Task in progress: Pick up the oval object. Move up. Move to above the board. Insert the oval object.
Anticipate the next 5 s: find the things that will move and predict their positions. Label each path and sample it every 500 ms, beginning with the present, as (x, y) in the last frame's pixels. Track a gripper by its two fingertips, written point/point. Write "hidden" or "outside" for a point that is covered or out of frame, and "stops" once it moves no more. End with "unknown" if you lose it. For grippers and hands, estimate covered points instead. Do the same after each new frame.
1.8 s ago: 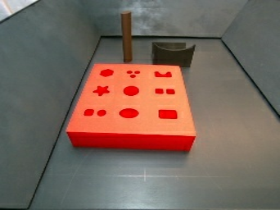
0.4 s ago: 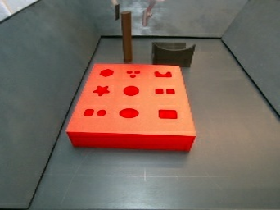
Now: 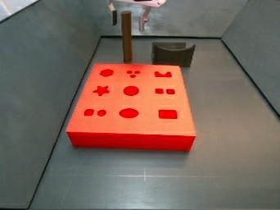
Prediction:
brown oval peg: (127, 37) (128, 37) (128, 37) (129, 32) (136, 19) (146, 6) (150, 0) (143, 0) (140, 0) (138, 3) (136, 5)
gripper: (141, 31)/(117, 26) (135, 28)/(124, 26) (135, 29)/(124, 27) (136, 26)/(125, 24) (137, 7)/(125, 6) outside outside outside outside outside outside

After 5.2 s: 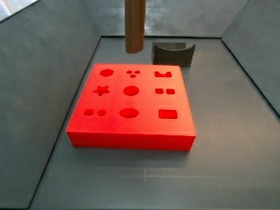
brown oval peg: (135, 6) (133, 25) (131, 44) (129, 64) (129, 64) (131, 69) (129, 75) (128, 77) (133, 79) (136, 81) (138, 83)
gripper: outside (143, 3)/outside (137, 27)/(133, 19) (133, 55)/(130, 45) (133, 56)/(130, 46) (135, 61)/(131, 51) (133, 68)/(129, 58) (132, 69)/(128, 59) (139, 73)/(135, 62) (141, 77)/(138, 67) (146, 77)/(142, 67)

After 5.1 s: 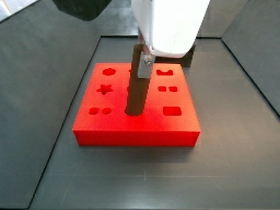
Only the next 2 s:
brown oval peg: (139, 83) (141, 84) (134, 96) (125, 103) (122, 106)
red board with shaped holes: (136, 103) (138, 103) (137, 105) (131, 108) (128, 110)
gripper: (146, 78)/(142, 68) (148, 80)/(144, 69) (142, 89)/(139, 78) (121, 100)/(120, 87) (129, 100)/(128, 86)

